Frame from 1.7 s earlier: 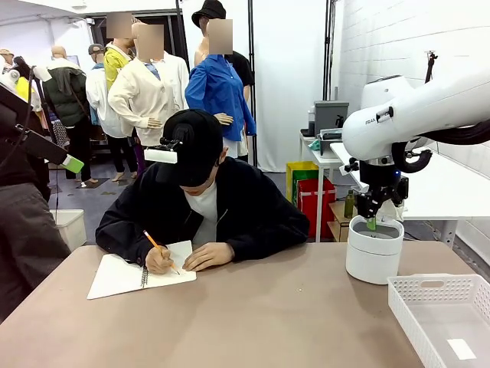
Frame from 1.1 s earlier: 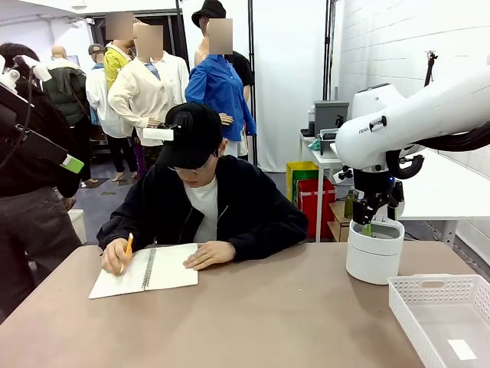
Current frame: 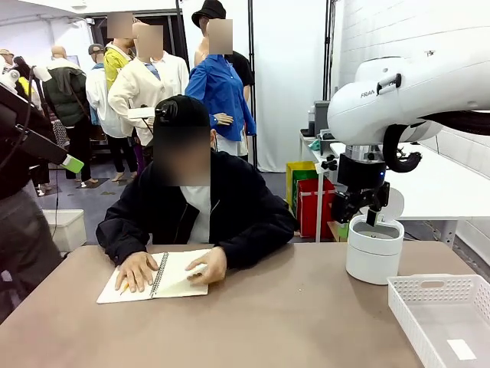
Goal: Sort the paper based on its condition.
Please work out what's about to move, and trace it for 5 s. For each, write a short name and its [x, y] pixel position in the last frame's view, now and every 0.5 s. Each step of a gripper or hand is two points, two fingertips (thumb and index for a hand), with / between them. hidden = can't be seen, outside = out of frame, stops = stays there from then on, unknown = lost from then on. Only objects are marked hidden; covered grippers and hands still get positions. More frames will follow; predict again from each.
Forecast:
white notebook paper: [183, 272] [183, 268] [185, 265] [192, 253] [192, 253] [194, 227] [193, 222] [191, 223] [194, 225] [216, 229] [257, 259]
hand on the left: [158, 269]/[151, 284] [157, 270]/[151, 284] [156, 271]/[150, 285] [155, 271]/[149, 285] [155, 271]/[149, 285] [164, 219]/[157, 255] [169, 207]/[170, 242] [173, 209]/[184, 237] [172, 213]/[195, 234] [159, 222]/[191, 240] [150, 223]/[175, 228]
hand on the right: [186, 269]/[188, 278] [191, 265]/[190, 272] [199, 260]/[198, 266] [207, 260]/[202, 266] [207, 261]/[201, 267] [206, 241]/[208, 247] [196, 228]/[199, 237] [183, 218]/[185, 230] [178, 211]/[180, 223] [201, 221]/[207, 228] [239, 258]/[248, 267]
robot's right gripper: [371, 227]/[343, 237] [372, 227]/[344, 237] [366, 224]/[339, 235] [319, 209]/[294, 224] [285, 164]/[261, 182] [275, 132]/[250, 145] [272, 128]/[247, 140] stops

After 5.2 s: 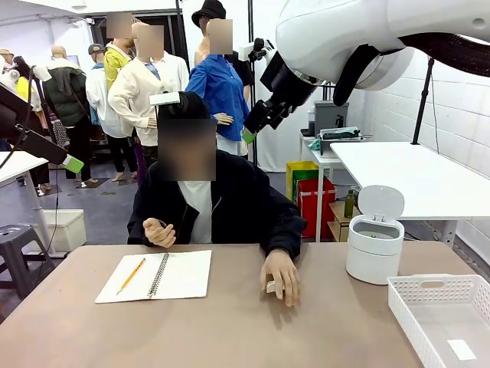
spiral notebook: [155, 276] [155, 276] [151, 278] [151, 278] [151, 278] [139, 274] stops
orange pencil: [131, 277] [131, 277] [111, 243] [119, 247] [117, 246] [149, 218] [163, 255] stops
white notebook paper: [184, 274] [184, 274] [178, 274] [178, 274] [178, 274] [167, 268] stops
hand on the left: [146, 223]/[171, 226] [136, 260]/[116, 271] [123, 242]/[116, 252] [124, 246]/[129, 252] [118, 242]/[127, 248] [155, 215]/[163, 226] [169, 257]/[177, 267] stops
hand on the right: [263, 290]/[279, 297] [198, 264]/[192, 273] [198, 263]/[191, 274] [198, 262]/[191, 274] [198, 262]/[192, 274] [188, 256]/[181, 271] stops
robot's right gripper: [271, 128]/[246, 140] [271, 128]/[246, 140] [271, 128]/[246, 140] [287, 177]/[266, 189] [283, 222]/[273, 240] [284, 252]/[277, 274] [284, 254]/[277, 276] [284, 269]/[280, 291] [284, 284]/[282, 306] [286, 288]/[286, 311] [286, 289]/[286, 311]

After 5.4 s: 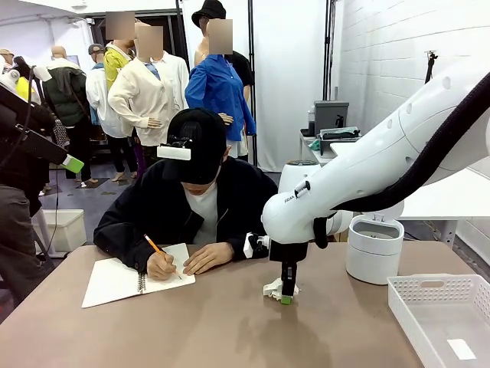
orange pencil: [163, 257] [160, 256] [158, 255] [166, 255] [165, 255] [164, 255] [162, 255] [161, 255] [159, 255] [156, 258] [149, 265]
white notebook paper: [281, 290] [288, 266] [317, 222] [357, 201] [369, 203] hidden hidden hidden hidden hidden hidden
hand on the left: [171, 259]/[175, 269] [170, 260]/[173, 269] [169, 258]/[173, 267] [175, 258]/[179, 267] [174, 258]/[178, 267] [173, 258]/[177, 267] [172, 259]/[175, 268] [170, 259]/[173, 268] [169, 259]/[172, 268] [166, 261]/[168, 270] [161, 264]/[159, 277]
robot's right gripper: [286, 290]/[285, 304] [289, 284]/[287, 296] [326, 229]/[321, 239] [372, 207]/[361, 215] [386, 209]/[372, 216] [387, 208]/[371, 216] [392, 202]/[366, 216] [383, 199]/[359, 213] [389, 201]/[364, 214] [388, 199]/[363, 213] [352, 176]/[328, 187]

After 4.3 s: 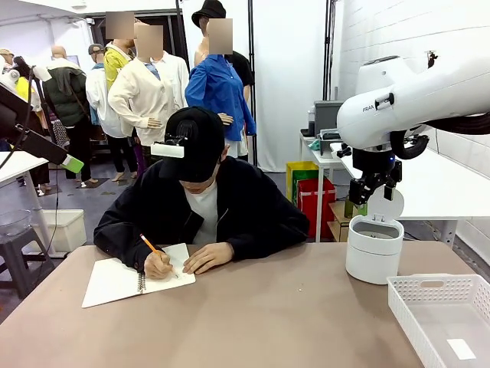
spiral notebook: [139, 274] [143, 276] [148, 278] [152, 280] stops
orange pencil: [158, 255] [151, 262] [144, 269] [139, 274] stops
white notebook paper: [167, 268] [172, 272] [177, 275] [181, 277] [180, 275] [179, 272] [181, 272] [195, 263] [205, 256] [199, 239] [184, 222]
hand on the left: [168, 259]/[171, 268] [163, 263]/[162, 274] [158, 267]/[153, 281] [154, 270]/[146, 286] [154, 272]/[147, 288] [153, 274]/[148, 289] [154, 274]/[149, 290] [154, 274]/[149, 290] [154, 274]/[149, 289] [165, 242]/[165, 261] [177, 206]/[184, 224]
hand on the right: [190, 257]/[183, 271] [187, 260]/[181, 274] [185, 263]/[178, 276] [184, 265]/[177, 279] [190, 265]/[180, 281] [196, 265]/[183, 283] [195, 256]/[191, 274] [208, 255]/[207, 269] [223, 255]/[211, 267] [210, 240]/[201, 252] [186, 220]/[186, 229]
robot's right gripper: [389, 201]/[364, 214] [371, 186]/[345, 199] [325, 162]/[303, 174] [293, 147]/[271, 158] [290, 143]/[269, 153] [288, 139]/[266, 148] stops

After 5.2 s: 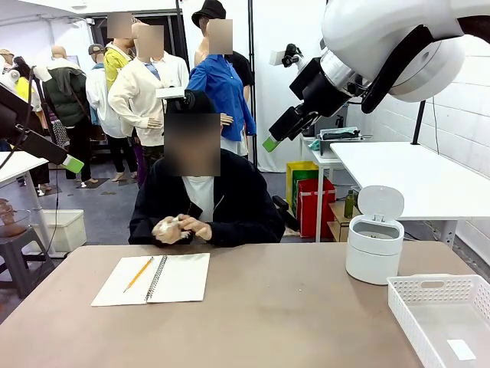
spiral notebook: [152, 280] [152, 280] [152, 280] [152, 280] [152, 280] [152, 280] [148, 278] [141, 275] [133, 272] stops
orange pencil: [139, 274] [139, 274] [139, 274] [139, 274] [139, 274] [139, 274] [142, 270] [148, 263] [155, 255] [160, 254] [162, 254]
white notebook paper: [175, 227] [183, 224] [191, 221] [235, 252] [279, 283] stops
hand on the left: [171, 219]/[178, 223] [172, 212]/[188, 227] [173, 205]/[198, 231] [158, 217]/[178, 239] [143, 229]/[157, 248] [142, 232]/[158, 246] [146, 236]/[160, 250] [153, 244]/[163, 256] [159, 251]/[166, 261] [167, 254]/[172, 264] [170, 255]/[175, 265]
hand on the right: [178, 216]/[179, 225] [179, 214]/[180, 225] [179, 211]/[181, 225] [211, 240]/[214, 252] [242, 270]/[247, 279] [205, 258]/[206, 268] [201, 257]/[200, 269] [194, 257]/[190, 269] [186, 257]/[180, 269] stops
robot's right gripper: [288, 139]/[266, 148] [288, 139]/[266, 148] [288, 139]/[266, 148] [288, 139]/[266, 148] [288, 139]/[266, 148] [288, 141]/[267, 151] [304, 191]/[283, 200] [294, 221]/[271, 231] [290, 239]/[265, 249] [293, 266]/[269, 278] [293, 269]/[269, 282]

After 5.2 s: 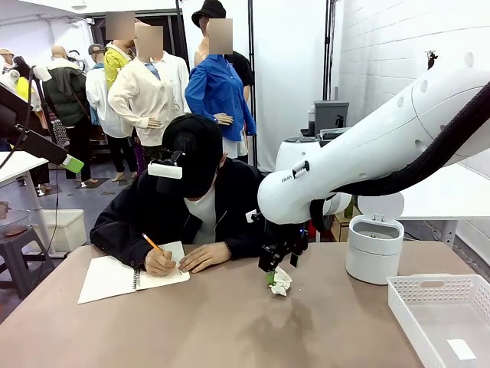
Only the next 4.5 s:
white notebook paper: [279, 282] [280, 282] [280, 282] [281, 282] [285, 277] [297, 256] [316, 224] [340, 199] [358, 197] [364, 198]
robot's right gripper: [293, 268]/[269, 282] [287, 275]/[265, 289] [288, 277]/[266, 292] [288, 278]/[266, 293] [283, 282]/[271, 290] [302, 259]/[288, 265] [319, 222]/[305, 227] [337, 194]/[327, 202] [357, 187]/[348, 196] [362, 189]/[353, 199]

